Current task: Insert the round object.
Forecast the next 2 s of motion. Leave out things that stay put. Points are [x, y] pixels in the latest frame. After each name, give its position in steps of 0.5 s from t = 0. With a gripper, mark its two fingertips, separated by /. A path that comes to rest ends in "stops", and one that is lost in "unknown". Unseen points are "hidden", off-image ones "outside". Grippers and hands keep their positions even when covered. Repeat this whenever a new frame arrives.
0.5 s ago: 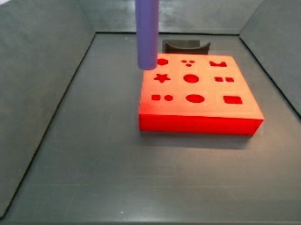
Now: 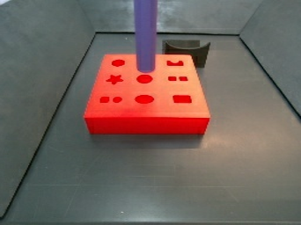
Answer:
purple round peg: [146, 35] [166, 39] [146, 38] [145, 42] [143, 47]
robot gripper: outside [155, 2]/[181, 2] [133, 5]/[157, 6] [132, 13]/[155, 14] [131, 21]/[154, 23]

